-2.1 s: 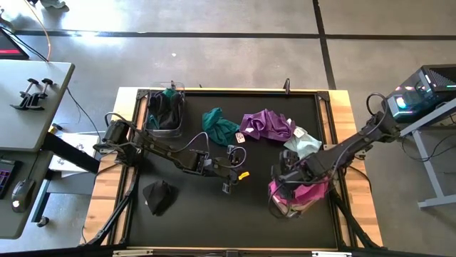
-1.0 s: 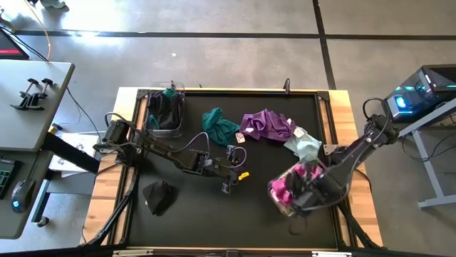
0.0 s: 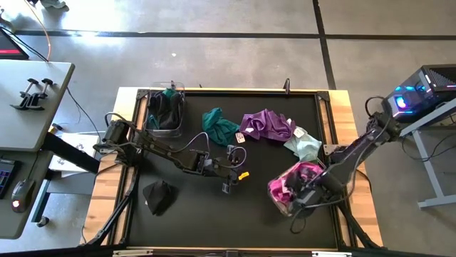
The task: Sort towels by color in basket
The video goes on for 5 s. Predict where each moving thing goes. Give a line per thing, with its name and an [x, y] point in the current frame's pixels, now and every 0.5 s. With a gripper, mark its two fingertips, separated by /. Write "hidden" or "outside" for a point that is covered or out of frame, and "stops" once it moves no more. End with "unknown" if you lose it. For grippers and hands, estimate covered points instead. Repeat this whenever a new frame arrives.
magenta towel: [296, 183] [296, 184] [295, 184] [299, 189] [309, 198] [316, 204] stops
clear basket of bright towels: [299, 188] [298, 188] [298, 188] [301, 192] [309, 199] [315, 205] stops
left gripper: [240, 169]/[239, 172] [242, 170]/[241, 173] [244, 171]/[243, 174] [257, 178]/[257, 181] [288, 193]/[287, 196] [305, 202]/[305, 205] [296, 208]/[295, 211] [273, 200]/[271, 203] [257, 195]/[256, 198] [249, 174]/[249, 177] [237, 168]/[237, 172]
right gripper: [286, 181]/[286, 186] [289, 179]/[288, 183] [292, 176]/[291, 180] [297, 179]/[295, 183] [302, 190]/[301, 194] [304, 199]/[303, 203] [299, 191]/[298, 205] [282, 167]/[279, 180] [275, 136]/[273, 151] [268, 123]/[268, 138] [262, 124]/[262, 129]

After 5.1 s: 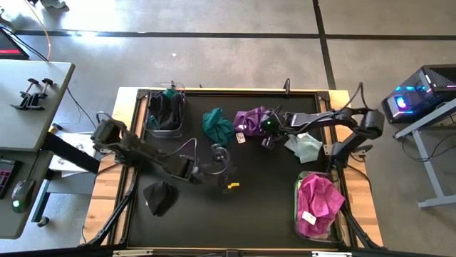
purple towel: [257, 122] [254, 116] [247, 124] [241, 142] [241, 149] [232, 145] [209, 124] [175, 101] [166, 104] stops
left gripper: [234, 168]/[234, 172] [235, 124]/[234, 136] [238, 131]/[236, 147] [241, 143]/[240, 156] [240, 146]/[240, 153] [231, 141]/[231, 143] [207, 123]/[208, 126] [176, 100]/[178, 103] [170, 103]/[172, 105] [168, 106]/[172, 108] [165, 101]/[173, 106]
right gripper: [261, 124]/[261, 127] [258, 118]/[257, 121] [251, 125]/[250, 128] [244, 145]/[244, 148] [244, 150]/[244, 154] [245, 157]/[245, 162] [246, 166]/[247, 174] [244, 168]/[245, 177] stops

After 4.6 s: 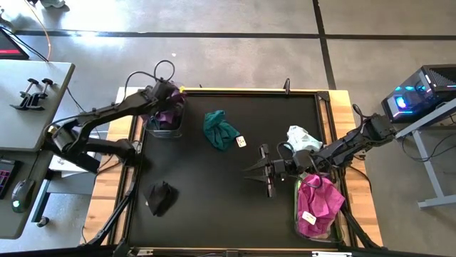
purple towel: [165, 108] [164, 105] [162, 109] [162, 109] [161, 112] [165, 112] [163, 110] [166, 110] [175, 112] stops
left gripper: [168, 106]/[172, 109] [164, 99]/[173, 106] [170, 107]/[173, 109] [170, 106]/[173, 108] [171, 109]/[174, 111] [176, 105]/[178, 107] [173, 100]/[176, 102] [168, 107]/[171, 109] [180, 113]/[182, 114] stops

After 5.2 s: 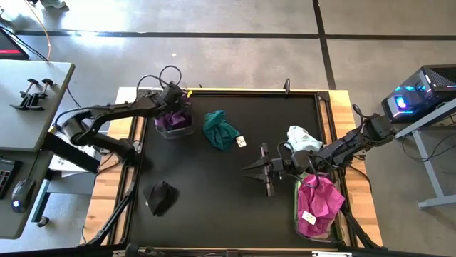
purple towel: [172, 114] [169, 112] [167, 111] [168, 111] [167, 111] [168, 110] [168, 109] [168, 109] [167, 109] [163, 106] [161, 107]
clear basket of dark towels: [172, 113] [170, 112] [168, 112] [168, 112] [167, 112] [168, 111] [168, 111] [168, 111] [167, 111] [163, 109] [162, 110]
left gripper: [180, 110]/[182, 112] [176, 108]/[179, 110] [173, 107]/[175, 110] [167, 113]/[170, 115] [164, 116]/[167, 118] [167, 113]/[169, 115] [169, 123]/[171, 125] [173, 131]/[175, 134] [175, 134]/[176, 137] [172, 130]/[172, 133] [171, 129]/[171, 132]

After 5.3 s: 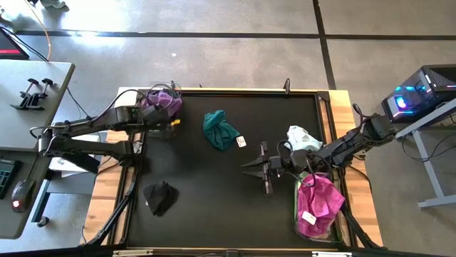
left gripper: [170, 129]/[171, 132] [167, 117]/[170, 119] [170, 111]/[172, 113] [171, 108]/[172, 110] [172, 107]/[174, 109] [173, 107]/[175, 109] [173, 108]/[176, 110] [173, 109]/[176, 110] [173, 109]/[176, 111] [165, 109]/[168, 110] [163, 114]/[166, 116]

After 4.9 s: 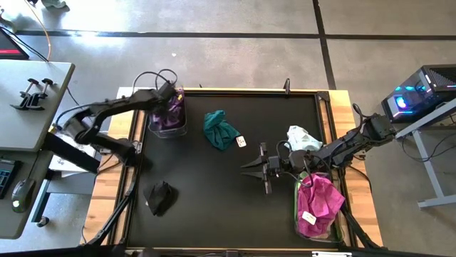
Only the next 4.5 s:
pale blue towel: [304, 143] [304, 143] [304, 143] [304, 143] [304, 143] [304, 143] [304, 143] [304, 144] [303, 145] [293, 144]
left gripper: [163, 115]/[166, 116] [163, 112]/[166, 114] [163, 109]/[166, 111] [173, 126]/[175, 127] [174, 133]/[175, 136] [172, 133]/[173, 136] [173, 133]/[174, 136] [201, 129]/[202, 131] [203, 132]/[204, 134] [204, 132]/[204, 134]
right gripper: [240, 166]/[240, 173] [240, 165]/[240, 172] [240, 163]/[240, 170] [240, 160]/[240, 166] [239, 158]/[239, 165] [240, 159]/[240, 166] [240, 161]/[240, 168] [285, 138]/[291, 151] [293, 139]/[295, 146] [287, 139]/[288, 143]

